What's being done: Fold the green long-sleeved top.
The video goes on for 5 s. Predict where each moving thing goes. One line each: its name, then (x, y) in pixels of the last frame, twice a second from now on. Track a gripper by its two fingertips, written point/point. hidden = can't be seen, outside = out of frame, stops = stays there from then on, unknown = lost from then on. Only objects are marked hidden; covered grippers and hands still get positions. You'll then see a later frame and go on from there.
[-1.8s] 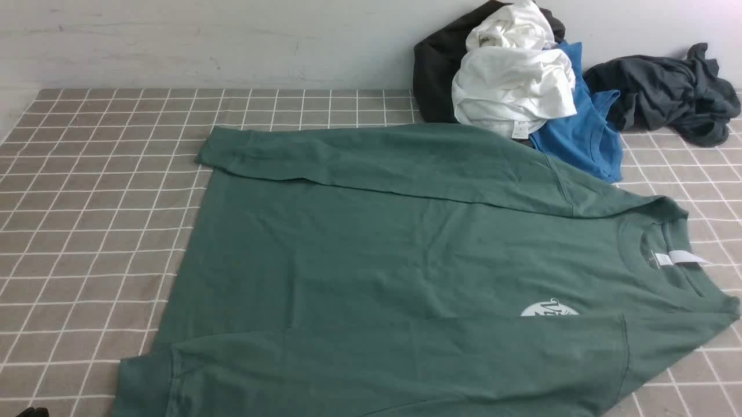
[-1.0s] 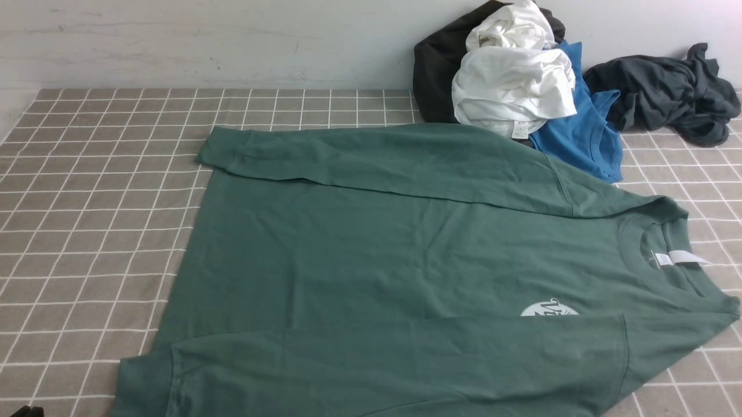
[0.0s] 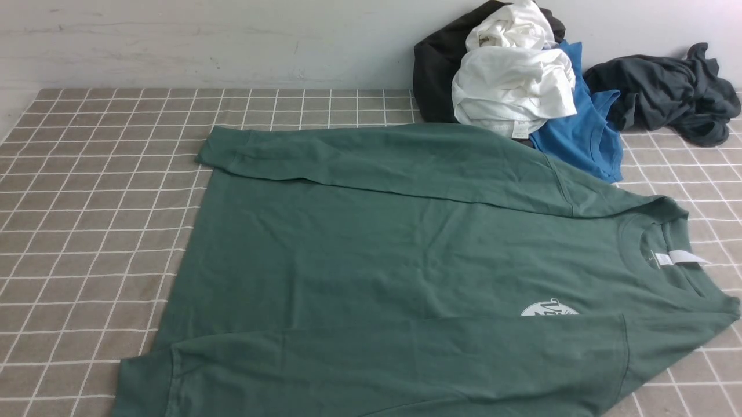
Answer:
robot's left gripper: outside (62, 240)/(62, 240) (116, 375)/(136, 374) (107, 372)/(154, 366) (130, 341)/(132, 341) (132, 203)/(134, 203) (168, 155)/(197, 156) (203, 154)/(221, 153) (192, 137)/(192, 137) (153, 205)/(154, 205) (112, 252)/(150, 262)
robot's right gripper: outside outside (613, 333)/(613, 333) (595, 334)/(595, 334) (594, 332)/(595, 332) (594, 331)/(594, 331) (594, 330)/(594, 330) (588, 335)/(588, 334) (587, 333)/(587, 333) (605, 312)/(605, 311) (610, 346)/(610, 345)

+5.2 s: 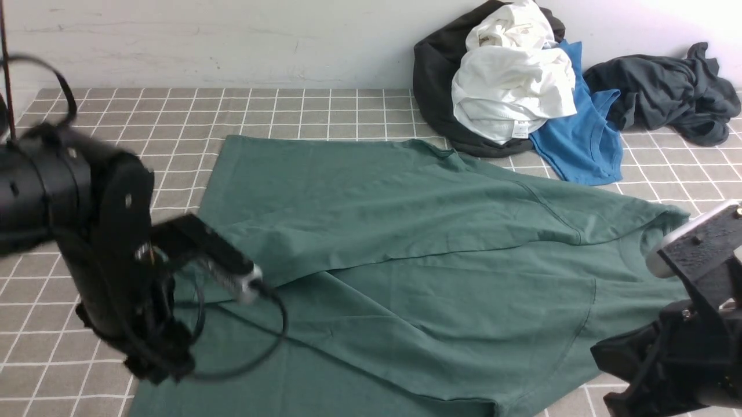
green long-sleeved top: (413, 286) (413, 286) (416, 283) (424, 275) (424, 270) (406, 224) (411, 211) (415, 203) stops
robot's left gripper: (130, 341)/(159, 368) outside (160, 382)/(161, 382) (149, 365)/(149, 365) (146, 345)/(147, 345) (135, 251)/(136, 251) (199, 109)/(199, 109) (192, 131)/(221, 139) (226, 103)/(228, 103) (254, 153)/(254, 153) (266, 176)/(266, 176)
robot's right gripper: (604, 355)/(605, 354) (584, 363)/(585, 363) (587, 359)/(588, 359) (615, 404)/(621, 364) (607, 362)/(608, 343) (644, 251)/(645, 250) (570, 139)/(570, 139) (563, 144)/(584, 130) (437, 206)/(437, 205) (454, 114)/(455, 113) (433, 161)/(434, 161)

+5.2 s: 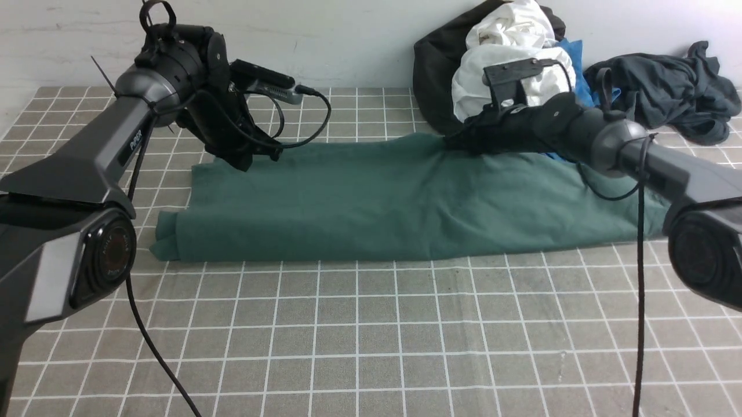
green long-sleeved top: (415, 200) (415, 200) (415, 198) (415, 193) (415, 193) (418, 193) (445, 193) (504, 195) (431, 211) stops
robot's left gripper: (243, 163)/(246, 164) (190, 161)/(213, 163) (206, 145)/(208, 145) (201, 133)/(208, 134) (139, 9)/(166, 15) outside outside outside outside outside outside
robot's right gripper: (457, 136)/(461, 135) (485, 137)/(492, 135) (484, 144)/(492, 142) (502, 144)/(511, 140) (610, 161)/(657, 149) (645, 224)/(691, 231) (705, 184)/(711, 184) (663, 80)/(670, 80) (357, 166)/(363, 166) (356, 141)/(379, 133) (346, 210)/(348, 209)

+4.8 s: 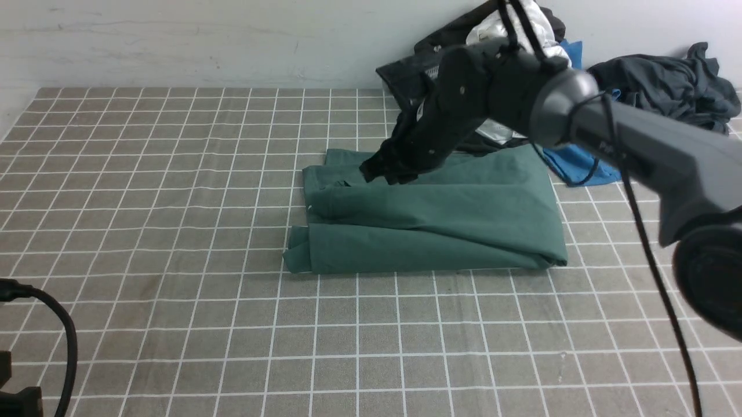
robot's right gripper: (387, 175)/(398, 169) (288, 187)/(288, 187) outside outside outside (686, 334)/(686, 334) outside outside stops

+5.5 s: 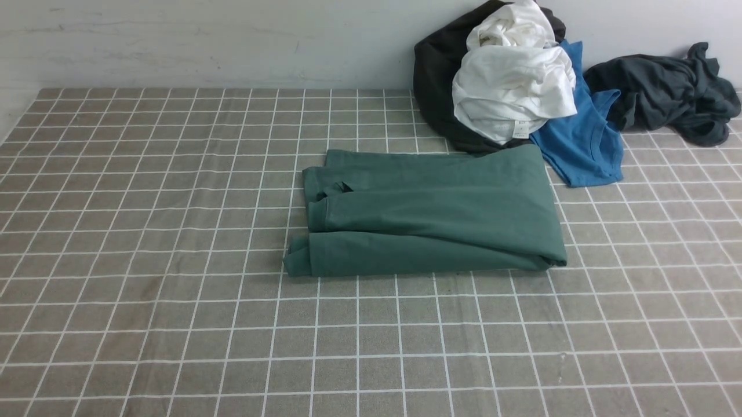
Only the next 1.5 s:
robot's left gripper: outside (3, 413)/(11, 413) outside outside

